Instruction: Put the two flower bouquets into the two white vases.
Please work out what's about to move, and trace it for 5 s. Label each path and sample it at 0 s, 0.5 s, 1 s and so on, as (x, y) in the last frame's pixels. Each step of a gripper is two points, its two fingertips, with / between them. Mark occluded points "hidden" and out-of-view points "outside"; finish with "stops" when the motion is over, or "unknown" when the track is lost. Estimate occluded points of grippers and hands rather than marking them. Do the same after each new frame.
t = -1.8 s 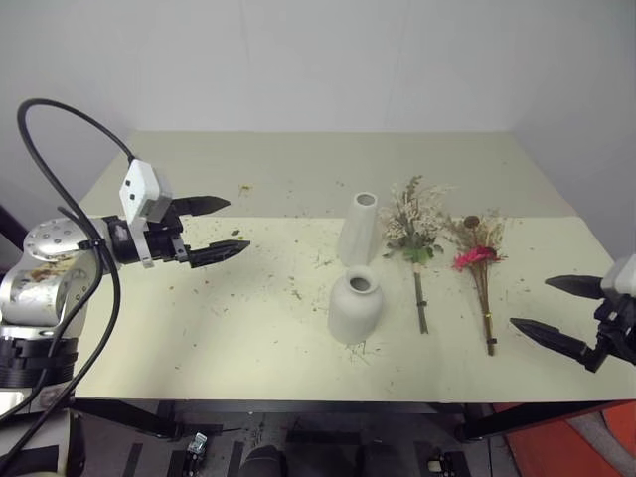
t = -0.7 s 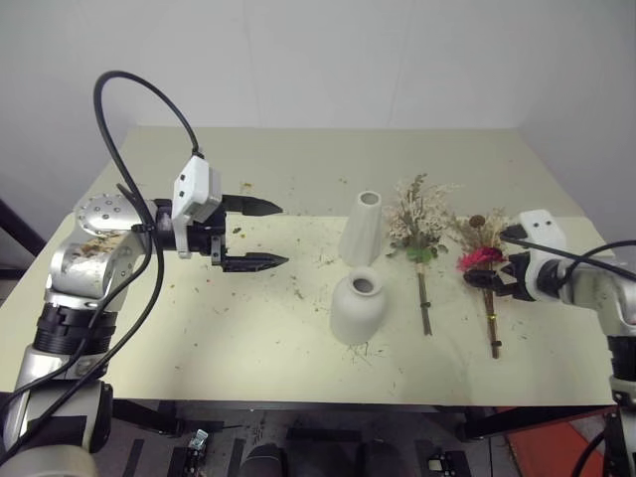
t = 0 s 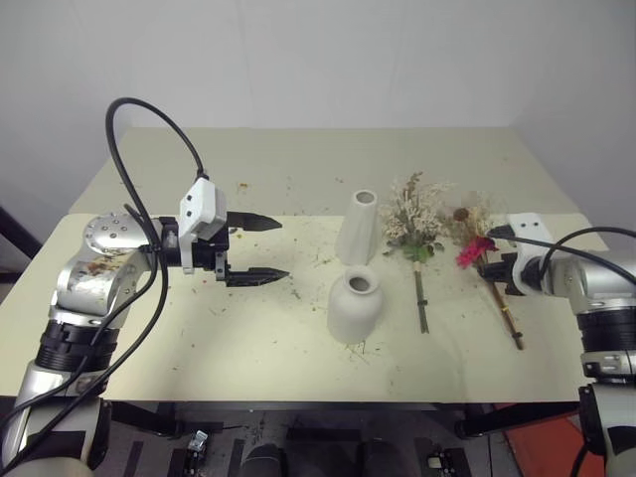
bouquet with bright pink flowers: (480, 256) (534, 84) (479, 26) (418, 37) (395, 62) (381, 88) (367, 109) (361, 120) (356, 130) (355, 146) (354, 155)
left gripper: (282, 226)/(289, 273) (278, 218)/(287, 266) (249, 209)/(266, 252) (242, 205)/(263, 246) (242, 206)/(263, 246) (242, 207)/(263, 247) (241, 208)/(264, 247) (244, 208)/(266, 248) (247, 208)/(268, 248) (248, 208)/(269, 249) (262, 207)/(279, 252)
right gripper: (477, 270)/(487, 235) (510, 128)/(518, 114) (454, 53)/(463, 49) (399, 70)/(408, 67) (378, 98)/(387, 95) (364, 125)/(372, 122) (351, 144)/(359, 142) (352, 157)/(373, 149) (353, 170)/(387, 156) (360, 202)/(393, 181) (389, 237)/(420, 206)

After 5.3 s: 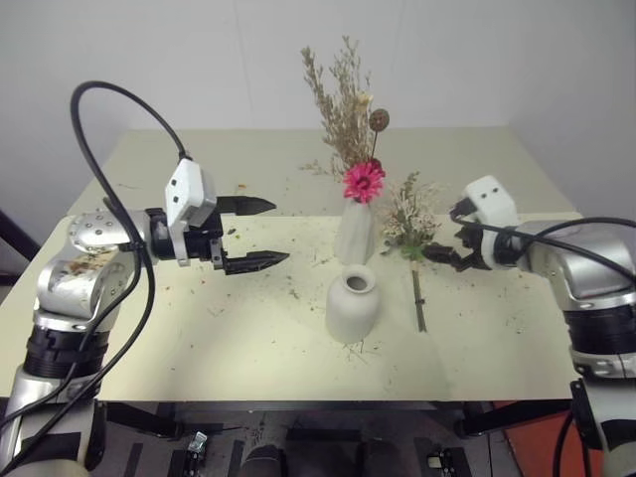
cream bouquet with green leaves: (415, 241) (413, 240) (430, 206) (534, 74) (502, 69) (438, 105) (413, 127) (403, 149) (380, 174) (348, 202) (342, 200)
left gripper: (276, 206)/(290, 254) (284, 215)/(296, 262) (281, 224)/(294, 270) (279, 224)/(291, 270) (271, 237)/(280, 282) (264, 246)/(273, 290) (265, 244)/(274, 289) (265, 242)/(274, 287) (265, 241)/(274, 286) (264, 241)/(273, 285) (245, 235)/(256, 279)
right gripper: (420, 251)/(450, 214) (400, 271)/(417, 226) (425, 243)/(431, 207) (481, 143)/(493, 131) (439, 131)/(449, 127) (378, 186)/(388, 182) (358, 214)/(374, 209) (343, 245)/(373, 227) (351, 276)/(382, 244) (375, 303)/(399, 264) (501, 297)/(532, 250)

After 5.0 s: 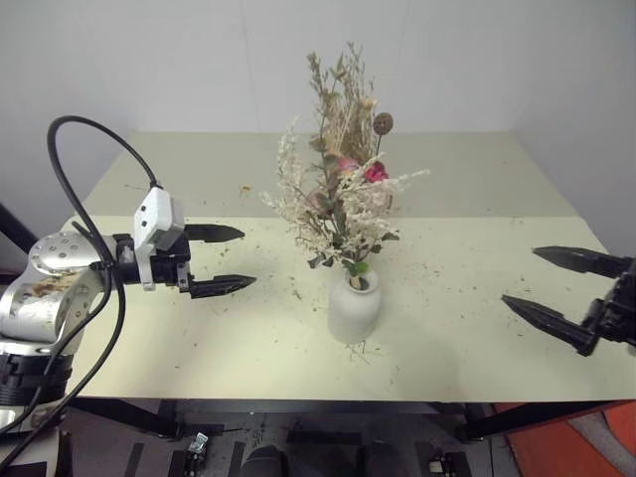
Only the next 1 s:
left gripper: (245, 235)/(256, 279) (240, 235)/(251, 278) (227, 230)/(238, 273)
right gripper: (501, 297)/(532, 250) (524, 316)/(553, 267) (514, 324)/(541, 273)

